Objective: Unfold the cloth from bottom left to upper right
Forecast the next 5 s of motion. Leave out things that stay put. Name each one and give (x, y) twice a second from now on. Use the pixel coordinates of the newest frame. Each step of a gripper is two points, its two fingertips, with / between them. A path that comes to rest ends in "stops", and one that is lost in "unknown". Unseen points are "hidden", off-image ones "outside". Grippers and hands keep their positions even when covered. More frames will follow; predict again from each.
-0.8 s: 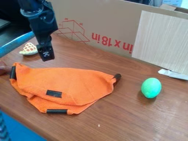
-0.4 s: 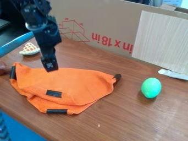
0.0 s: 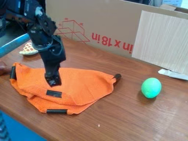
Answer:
orange cloth with black tape: (63, 88) (63, 88) (63, 88) (63, 88) (63, 89) (63, 89) (63, 89) (62, 86) (62, 80) (62, 74) (58, 73)
black robot gripper: (56, 86)/(55, 78) (54, 95)/(55, 87) (51, 101)/(54, 92) (51, 104)/(54, 96) (51, 103)/(54, 96) (51, 101)/(54, 96) (52, 99)/(54, 95) (49, 72)/(52, 70) (48, 51)/(50, 50) (47, 40)/(48, 38) (45, 36)/(46, 34)

